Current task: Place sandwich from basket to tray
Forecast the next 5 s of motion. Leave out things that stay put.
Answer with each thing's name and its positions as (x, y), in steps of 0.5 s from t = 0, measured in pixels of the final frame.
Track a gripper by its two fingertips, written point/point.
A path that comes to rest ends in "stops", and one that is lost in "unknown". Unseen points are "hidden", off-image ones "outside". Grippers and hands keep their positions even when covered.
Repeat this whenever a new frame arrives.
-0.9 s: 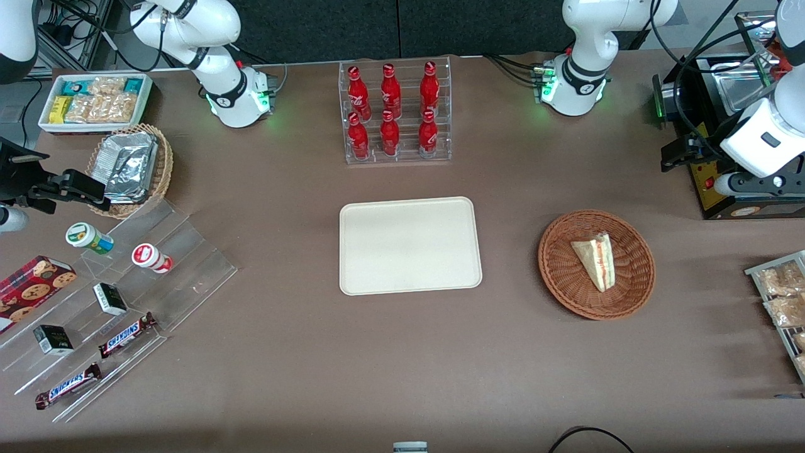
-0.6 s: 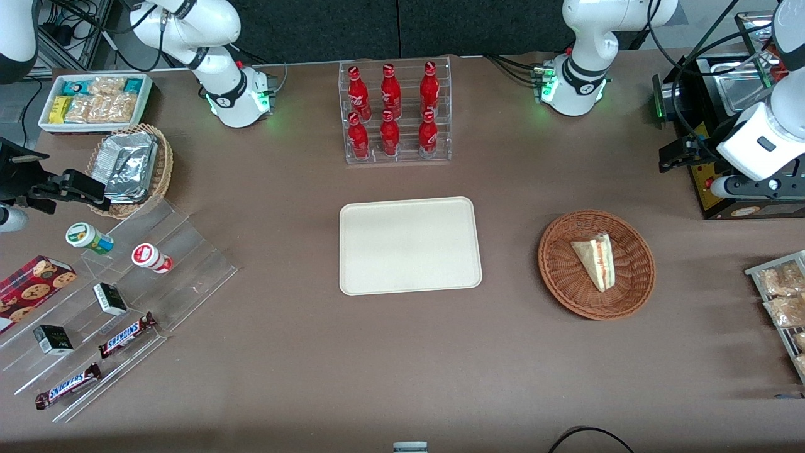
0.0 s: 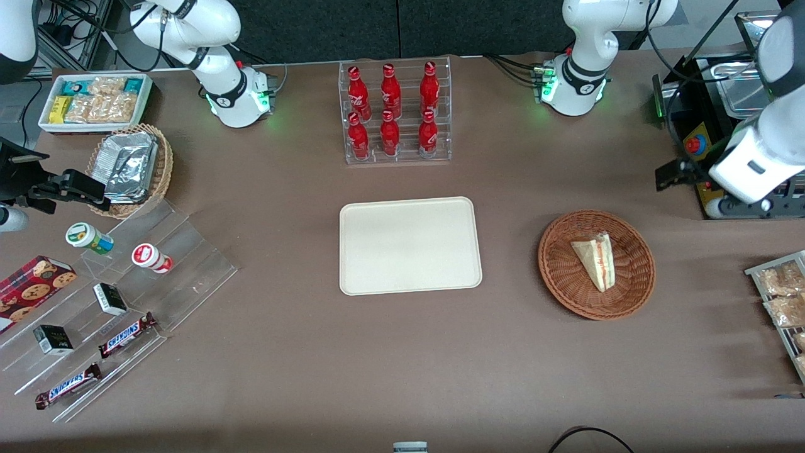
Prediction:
wrapped triangular sandwich: (596, 260) (596, 260) (596, 260) (596, 260) (596, 260) (596, 260) (596, 260) (602, 257) (617, 249) (579, 240) (532, 230)
gripper: (660, 186)/(709, 185) (630, 230)/(670, 221) (614, 248)/(647, 233) (592, 255)/(623, 239) (587, 255)/(617, 239) (583, 256)/(612, 240) (582, 254)/(609, 239) (590, 249)/(601, 244) (609, 236)/(614, 233) (628, 209)/(634, 206) (545, 192)/(552, 191)

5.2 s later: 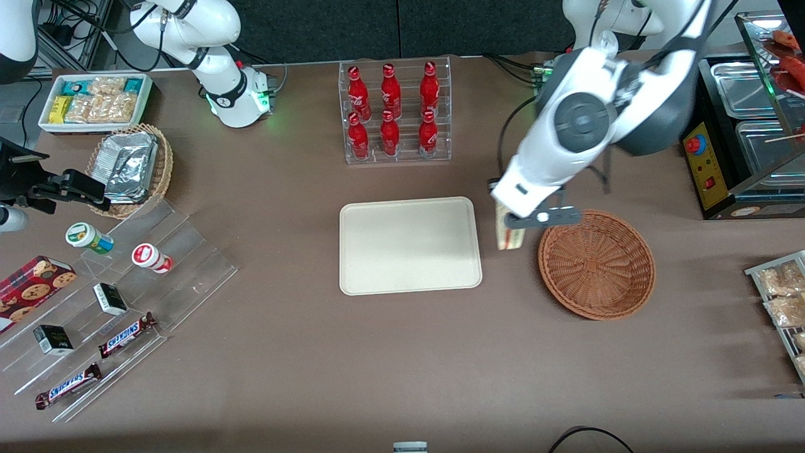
wrapped triangular sandwich: (509, 225) (463, 237) (432, 243) (415, 243) (413, 248) stops
gripper: (511, 196)/(518, 196) (461, 217)/(466, 216) (430, 228)/(436, 228) (416, 227)/(421, 227) (413, 234)/(418, 233) (413, 235)/(418, 235) (403, 237)/(426, 234) (404, 231)/(441, 224) (460, 222)/(500, 210) (524, 213)/(569, 202) (605, 195)/(654, 191)

